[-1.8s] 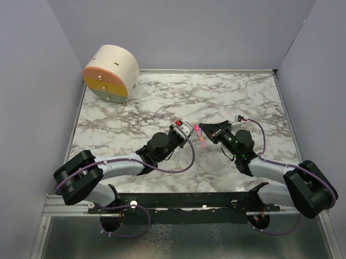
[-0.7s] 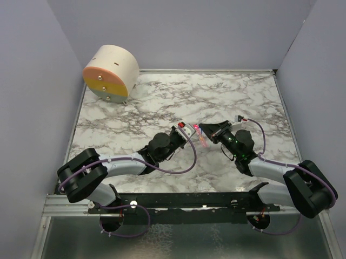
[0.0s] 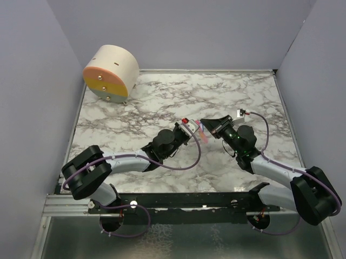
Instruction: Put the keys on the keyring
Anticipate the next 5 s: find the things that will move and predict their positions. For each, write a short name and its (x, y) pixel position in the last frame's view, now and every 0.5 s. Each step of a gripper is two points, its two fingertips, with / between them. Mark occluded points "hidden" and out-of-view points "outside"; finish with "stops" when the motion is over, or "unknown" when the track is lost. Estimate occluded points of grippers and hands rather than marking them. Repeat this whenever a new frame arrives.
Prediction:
pink strap with keyring: (202, 133) (205, 131) (209, 130) (211, 128) (207, 126) hidden (193, 129) (192, 129) (192, 131) (190, 132) (189, 133)
blue-headed key: (202, 127) (204, 125) hidden hidden hidden hidden (199, 128) (199, 128) (198, 129) (196, 130) (195, 131)
robot's left gripper: (195, 124)/(195, 124) (196, 122)/(196, 122) (198, 121)/(198, 121) (198, 120)/(198, 120) (197, 120)/(197, 120) (194, 116)/(194, 116) (195, 114)/(195, 114) (184, 116)/(188, 118) (175, 116)/(183, 120) (171, 119)/(180, 123) (168, 118)/(177, 122)
robot's right gripper: (201, 120)/(201, 120) (201, 117)/(202, 117) (201, 115)/(202, 115) (200, 114)/(201, 114) (200, 115)/(201, 114) (198, 116)/(199, 116) (195, 121)/(196, 121) (195, 122)/(196, 122) (195, 123)/(196, 122) (192, 124)/(193, 124) (190, 126)/(190, 126)

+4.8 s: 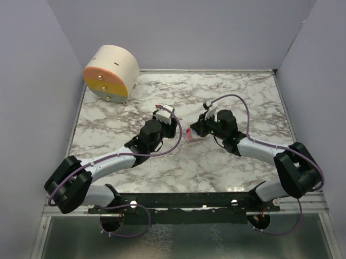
pink strap with keyring: (188, 134) (191, 132) (194, 131) (192, 145) (191, 148) (191, 148) (191, 148) (191, 144) (198, 126) (202, 123) (200, 123)
blue-headed key: (194, 131) (197, 131) (199, 131) (195, 152) (194, 156) (194, 156) (194, 156) (194, 155) (199, 140) (206, 129) (205, 130)
robot's left gripper: (168, 118)/(177, 122) (166, 119)/(175, 122) (166, 118)/(175, 121) (165, 118)/(174, 121) (165, 118)/(174, 121) (165, 118)/(174, 121) (165, 118)/(174, 121) (165, 118)/(174, 121) (166, 118)/(175, 121) (175, 118)/(183, 122) (187, 119)/(195, 124)
robot's right gripper: (190, 126)/(191, 125) (190, 125)/(191, 125) (196, 124)/(197, 124) (198, 128)/(203, 126) (195, 138)/(201, 137) (193, 143)/(201, 141) (192, 141)/(198, 140) (195, 132)/(196, 132) (203, 117)/(204, 117) stops

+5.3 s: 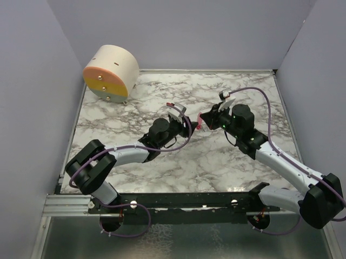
pink strap with keyring: (199, 122) (197, 118) (194, 112) (194, 111) (195, 117) stops
blue-headed key: (204, 129) hidden (194, 123) (194, 120) (196, 126) stops
robot's left gripper: (190, 118)/(198, 123) (193, 121)/(201, 126) (193, 127)/(201, 133) (186, 126)/(197, 135) (186, 121)/(196, 133) (192, 119)/(202, 132) (196, 120)/(205, 133) (197, 125)/(205, 139) (199, 130)/(206, 144) (189, 122)/(199, 134) (190, 118)/(196, 125)
robot's right gripper: (201, 115)/(201, 115) (199, 112)/(200, 112) (197, 104)/(198, 104) (196, 102)/(197, 102) (198, 111)/(198, 110) (198, 111)/(198, 110) (198, 111)/(199, 110) (198, 111)/(199, 111) (197, 109)/(198, 108) (197, 111)/(198, 110) (197, 112)/(197, 112)

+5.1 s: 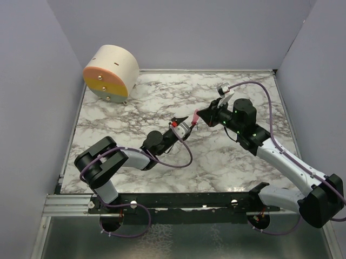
robot's left gripper: (189, 117)/(195, 123) (192, 118)/(197, 126) (195, 121)/(197, 125) (198, 124)/(198, 124) (198, 124)/(199, 124) (195, 125)/(197, 129) (195, 126)/(196, 128) (193, 121)/(196, 126) (191, 118)/(196, 125) (192, 119)/(195, 123) (193, 120)/(195, 123)

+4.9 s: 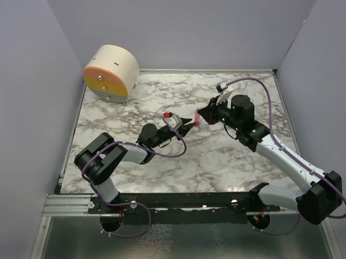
blue-headed key: (198, 127) (199, 128) (201, 125) (201, 126) (201, 124) (201, 127) (197, 125) (192, 124) (194, 128) (194, 132) (197, 132)
robot's left gripper: (193, 119)/(195, 123) (195, 121)/(195, 123) (196, 123)/(196, 123) (197, 125)/(197, 125) (199, 128)/(199, 128) (201, 131)/(202, 132) (202, 133)/(203, 137) (185, 117)/(192, 126) (178, 113)/(187, 122) stops

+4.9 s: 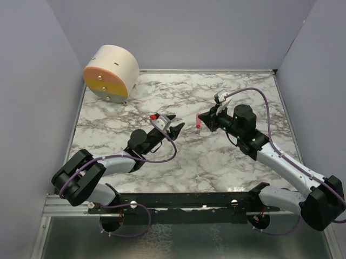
pink strap with keyring: (198, 121) (196, 120) (195, 121) (194, 121) (194, 121) (194, 120) (194, 120) (195, 118) (196, 115) (201, 111) (202, 108)
blue-headed key: (198, 132) (195, 132) (192, 134) (193, 132) (193, 132) (193, 132) (192, 133) (193, 133) (194, 132) (195, 125) (196, 122)
robot's left gripper: (177, 116)/(185, 123) (180, 120)/(187, 127) (184, 125)/(189, 133) (189, 120)/(196, 131) (192, 120)/(198, 131) (194, 123)/(197, 129) (195, 125)/(196, 127) (196, 125)/(197, 126) (197, 124)/(197, 124) (199, 114)/(199, 115) (199, 114)/(200, 114)
robot's right gripper: (199, 116)/(199, 115) (198, 114)/(198, 114) (197, 115)/(197, 115) (196, 115)/(196, 114) (196, 115)/(196, 115) (196, 114)/(196, 114) (196, 114)/(197, 114) (196, 114)/(197, 114) (198, 110)/(199, 109) (202, 107)/(210, 105) (210, 117)/(216, 115)

